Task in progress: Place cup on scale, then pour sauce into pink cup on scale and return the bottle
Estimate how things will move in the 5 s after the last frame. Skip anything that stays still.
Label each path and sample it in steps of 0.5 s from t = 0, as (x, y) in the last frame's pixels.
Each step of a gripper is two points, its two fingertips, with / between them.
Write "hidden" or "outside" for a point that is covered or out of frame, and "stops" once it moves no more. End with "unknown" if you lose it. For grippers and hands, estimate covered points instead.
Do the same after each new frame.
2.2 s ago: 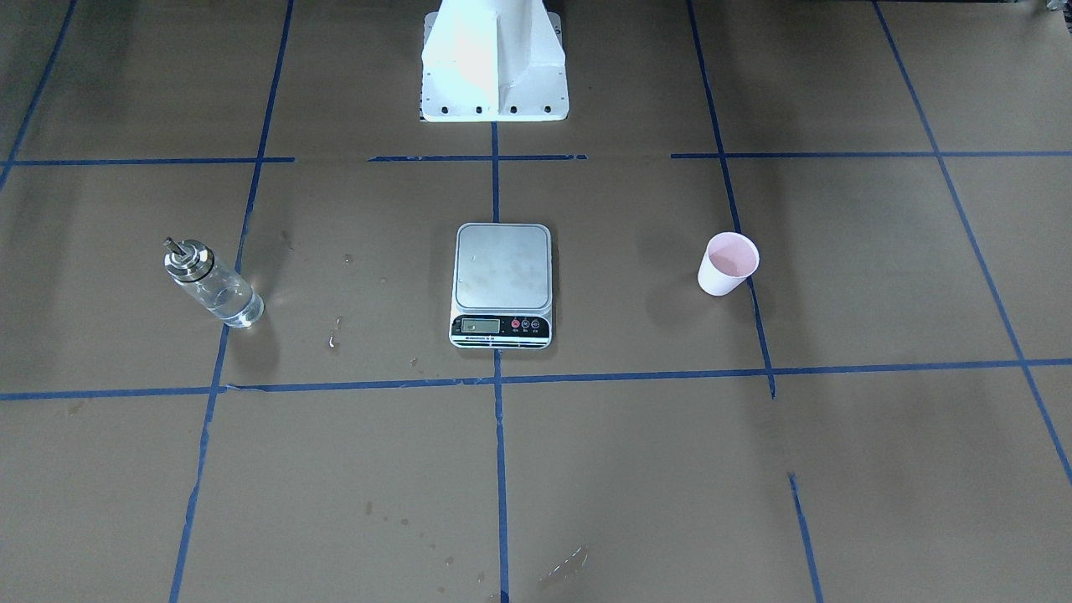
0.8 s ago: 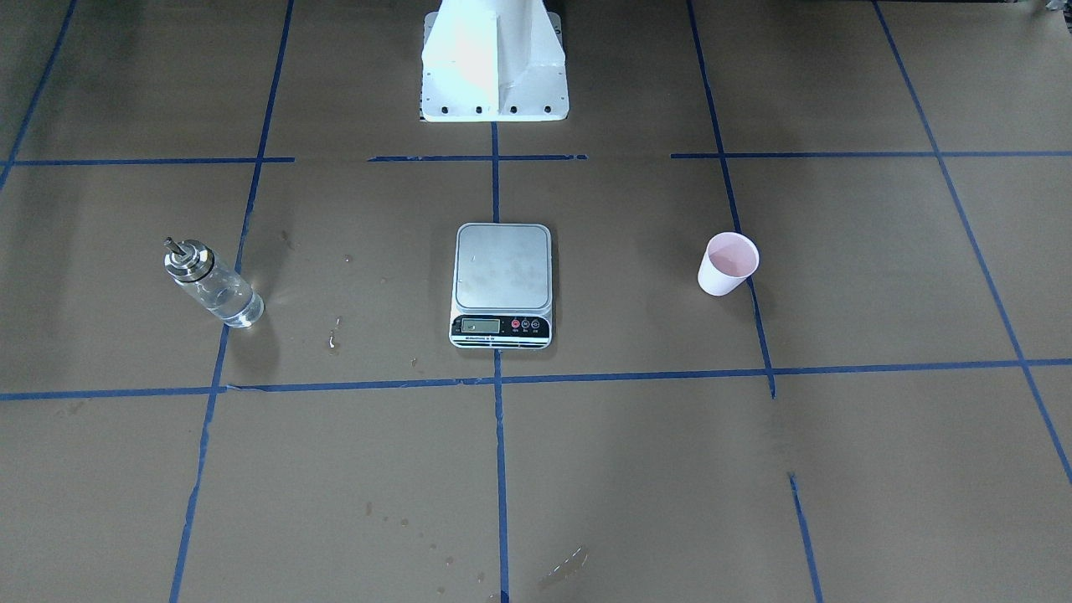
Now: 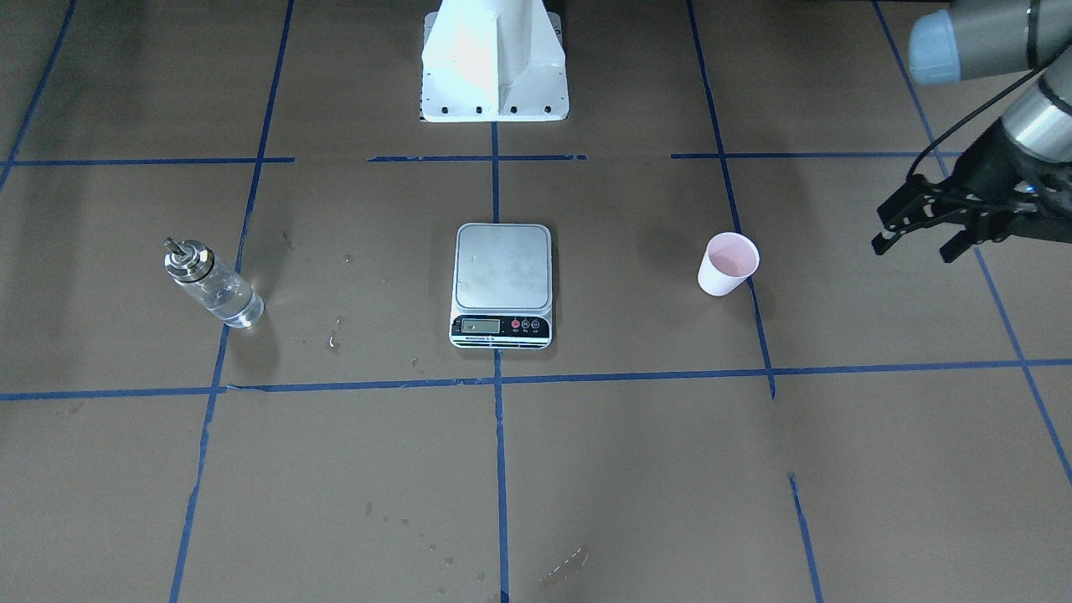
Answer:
pink cup: (727, 265) (727, 265) (727, 265) (727, 265) (727, 265) (727, 265) (727, 265) (728, 255) (677, 253) (597, 260) (516, 266)
robot's left gripper: (940, 262)/(876, 254) (844, 269)/(784, 270) (802, 253)/(747, 256) (787, 246)/(733, 251) (786, 249)/(732, 255) (780, 251)/(727, 256) (759, 256)/(727, 259) (745, 256)/(743, 256) (740, 235)/(738, 235) (631, 232)/(629, 233) (534, 254)/(532, 255)

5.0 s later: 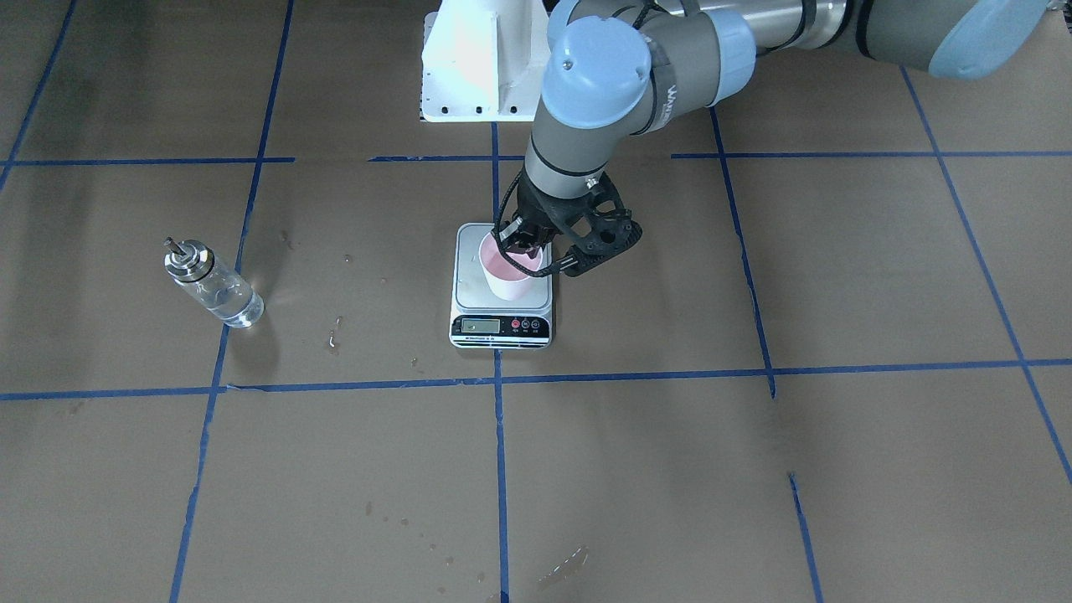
robot's left gripper: (531, 255)/(529, 256) (531, 257)/(529, 257) (524, 250)/(522, 251) (523, 249)/(521, 250) (536, 242)/(508, 253) (564, 213)/(506, 229) (624, 184)/(558, 194) (757, 209)/(683, 216) (941, 241)/(854, 242) (1027, 250)/(937, 242) (1060, 258)/(977, 243)
robot's right gripper: outside outside outside outside outside outside outside (105, 150)/(28, 157) (231, 150)/(163, 153) (220, 165)/(153, 173) (215, 198)/(151, 212)

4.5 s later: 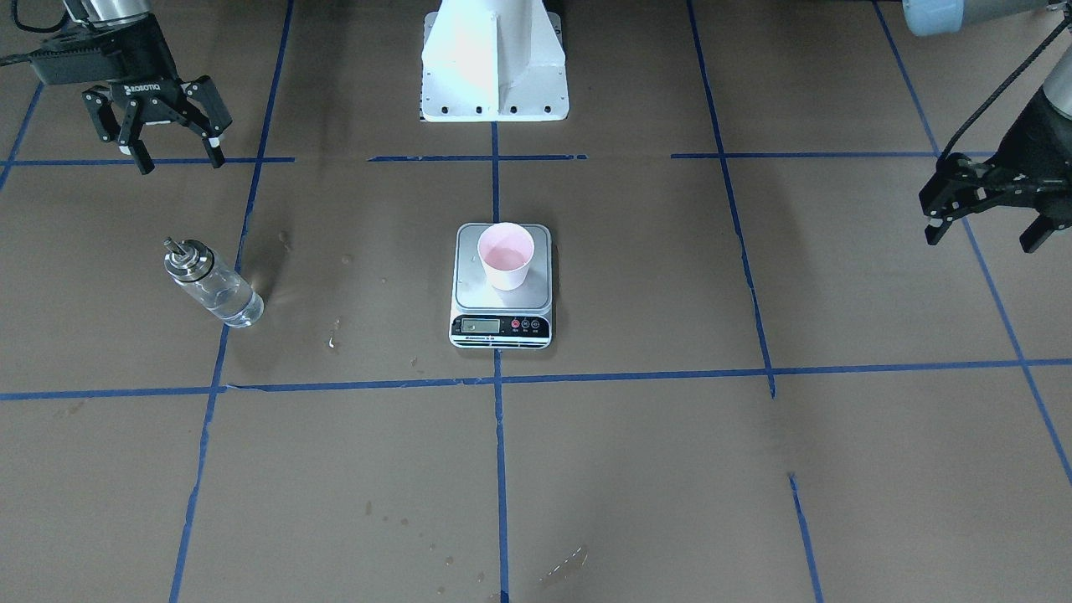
robot's left gripper: (1027, 250)/(937, 242) (1060, 258)/(977, 243) outside/(1056, 252) outside outside outside stops
robot's right gripper: (220, 165)/(153, 173) (215, 198)/(151, 212) (214, 221)/(149, 235) (242, 232)/(178, 245) (235, 244)/(170, 252) (243, 247)/(180, 249) (259, 252)/(195, 251) (263, 256)/(200, 255) (268, 263)/(204, 261) (262, 270)/(198, 267) (262, 285)/(198, 280)

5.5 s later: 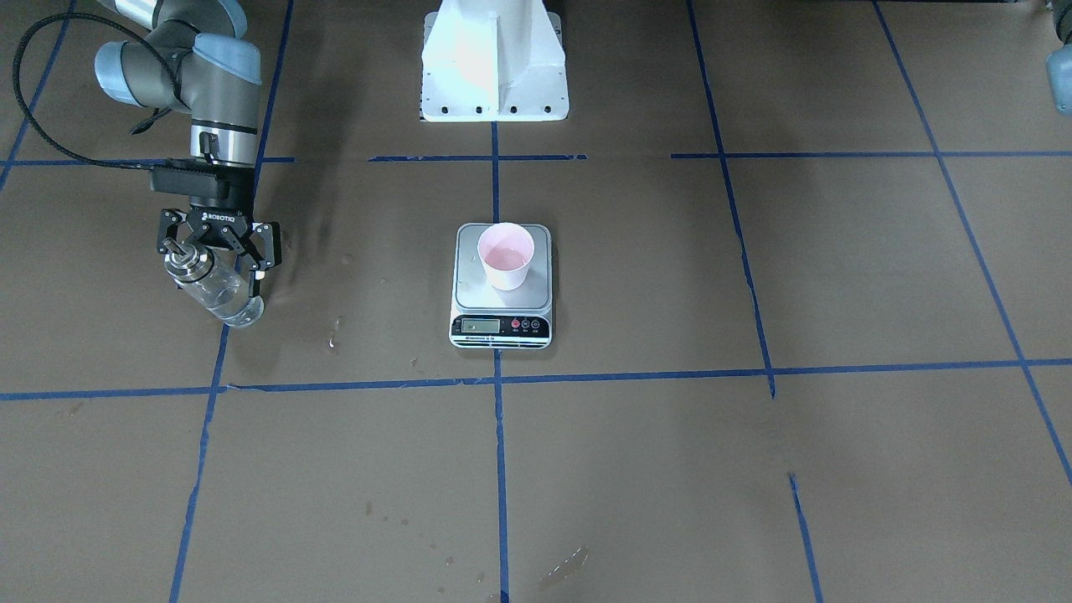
clear glass bottle with metal spout: (218, 286) (218, 281) (219, 270) (230, 255) (248, 245) (263, 246) (277, 248) (304, 256) (334, 267) (362, 279) (378, 284)
robot's right gripper: (255, 293)/(190, 287) (249, 299)/(188, 293) (244, 292)/(196, 289) (269, 257)/(215, 261) (300, 257)/(244, 263) (321, 254)/(265, 261) (322, 255)/(268, 256) (349, 261)/(307, 256) (368, 271)/(345, 267) (380, 284)/(367, 281) (393, 291)/(385, 286)

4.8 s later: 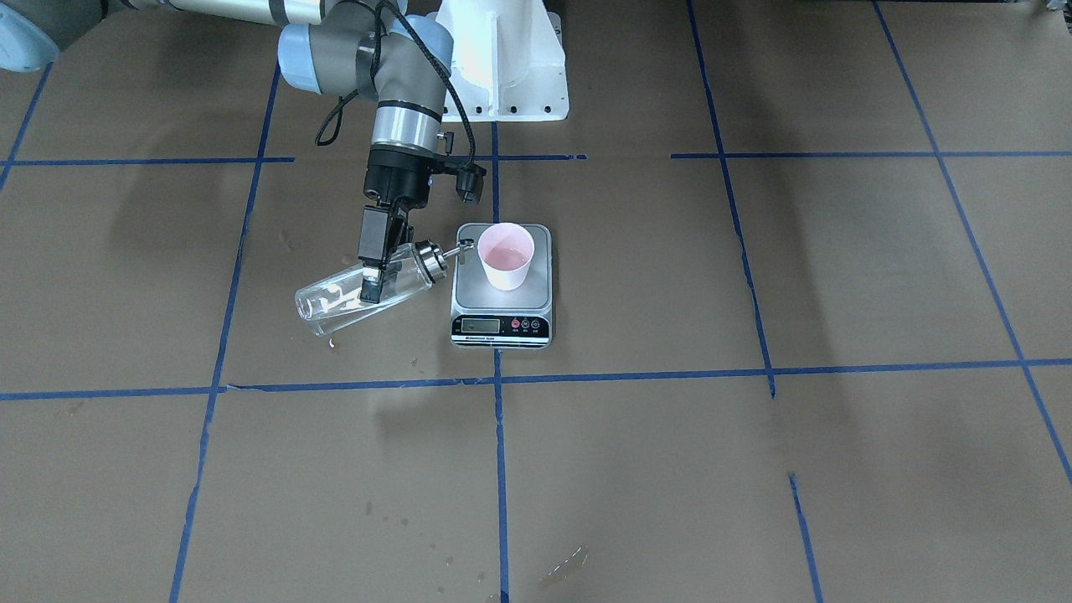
clear glass bottle with metal spout: (373, 286) (383, 282) (387, 274) (391, 266) (393, 259) (386, 254) (387, 252) (393, 255) (394, 265) (363, 253) (331, 241)
robot's right gripper: (389, 291)/(379, 288) (396, 287)/(390, 281) (399, 275)/(401, 262) (398, 270)/(407, 255) (395, 268)/(409, 252) (388, 261)/(415, 246) (390, 257)/(419, 241) (399, 263)/(417, 246) (410, 275)/(411, 260) (408, 277)/(396, 266) (379, 259)/(348, 253)

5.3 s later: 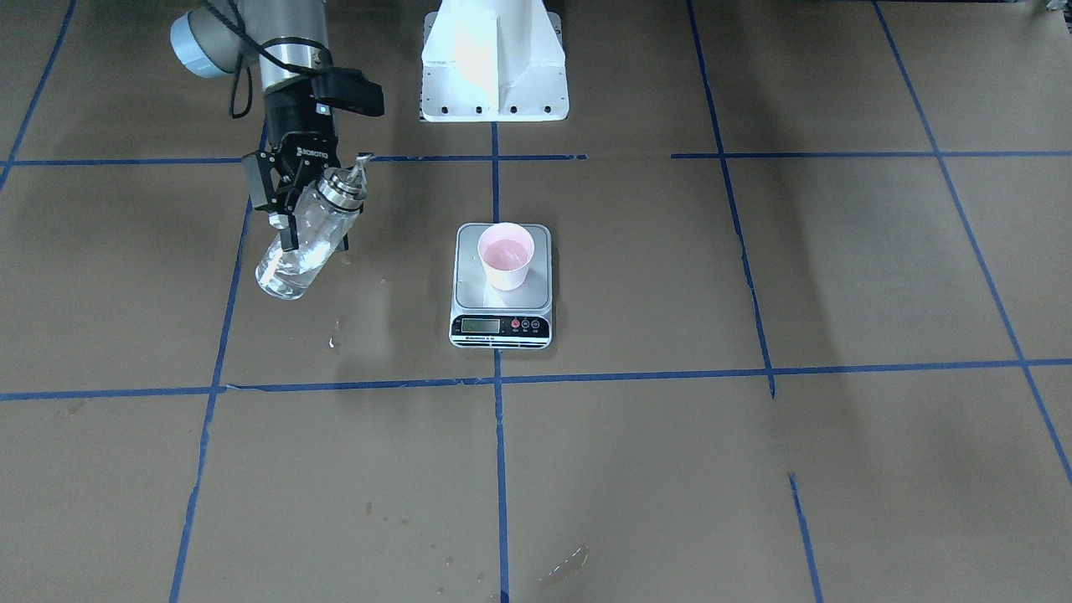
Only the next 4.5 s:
clear glass bottle with metal spout: (312, 233) (233, 237) (210, 244) (192, 251) (174, 257) (160, 264) (166, 267) (186, 268) (195, 266) (199, 265)
robot's right gripper: (343, 241)/(300, 240) (269, 245)/(217, 256) (267, 242)/(219, 263) (246, 246)/(201, 271) (214, 257)/(166, 281) (187, 270)/(136, 290) (203, 274)/(154, 292) (222, 272)/(176, 290) (232, 269)/(186, 287) (237, 267)/(191, 285)

